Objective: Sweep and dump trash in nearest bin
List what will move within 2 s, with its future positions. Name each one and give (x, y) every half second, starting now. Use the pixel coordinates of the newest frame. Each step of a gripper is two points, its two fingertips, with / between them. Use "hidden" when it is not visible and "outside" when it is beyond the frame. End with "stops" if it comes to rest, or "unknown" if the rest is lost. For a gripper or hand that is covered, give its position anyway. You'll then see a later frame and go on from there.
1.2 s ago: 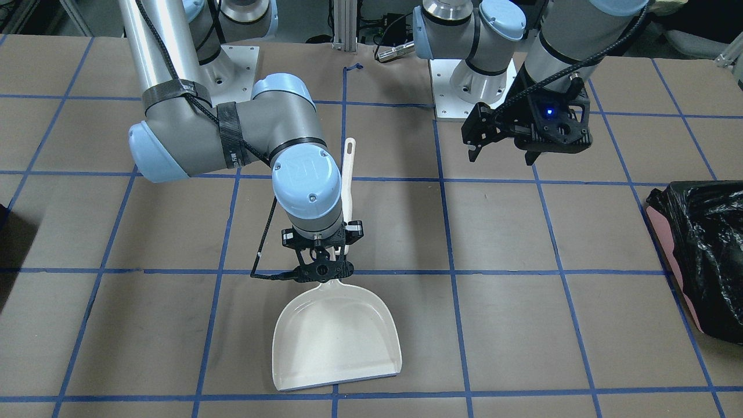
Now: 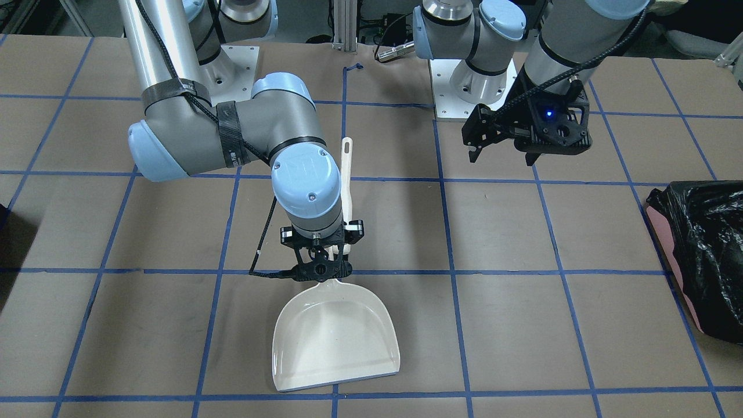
robot's left gripper: (526, 162)/(474, 160) (526, 162)/(474, 160) (527, 164)/(475, 161) (537, 166)/(484, 165) (544, 167)/(491, 166)
robot's right gripper: (339, 245)/(316, 247) (338, 241)/(307, 244) (284, 241)/(244, 245) (205, 211)/(148, 215) (196, 179)/(133, 183)

